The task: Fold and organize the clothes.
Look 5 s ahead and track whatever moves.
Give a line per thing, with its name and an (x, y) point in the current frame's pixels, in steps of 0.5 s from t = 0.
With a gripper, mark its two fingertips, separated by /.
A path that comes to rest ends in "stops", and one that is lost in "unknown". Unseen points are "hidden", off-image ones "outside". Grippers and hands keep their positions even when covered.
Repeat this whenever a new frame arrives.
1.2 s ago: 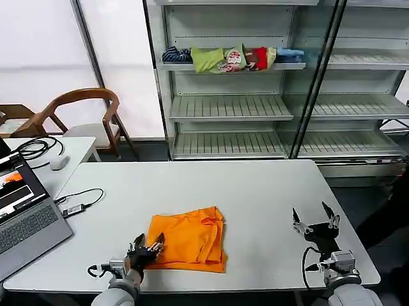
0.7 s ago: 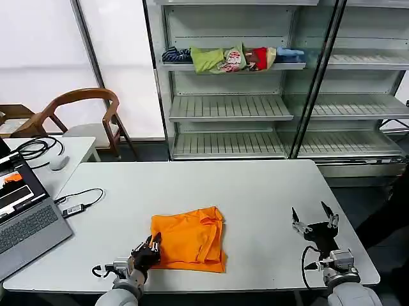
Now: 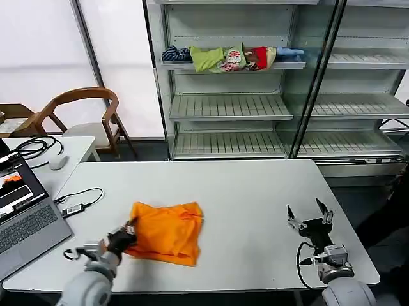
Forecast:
orange shirt: (166, 233) (104, 223) (117, 223) (153, 223) (186, 224) (197, 226) (203, 229) (208, 232) stops
robot's left gripper: (141, 219)/(141, 219) (83, 203)/(84, 203) (98, 194)/(99, 194) (176, 214)/(177, 214) (209, 206)/(217, 208) (231, 203)/(255, 209) (198, 181)/(221, 187) (137, 175)/(159, 182) (122, 173)/(144, 180) (119, 173)/(142, 180) (118, 175)/(141, 181)
robot's right gripper: (288, 203)/(313, 197) (285, 200)/(309, 194) (289, 202)/(313, 196) (299, 203)/(324, 198) (300, 194)/(326, 189) (302, 188)/(328, 183) (296, 186)/(322, 181) (281, 186)/(304, 182) (277, 179)/(300, 175) (277, 175)/(300, 171) (276, 175)/(299, 172)

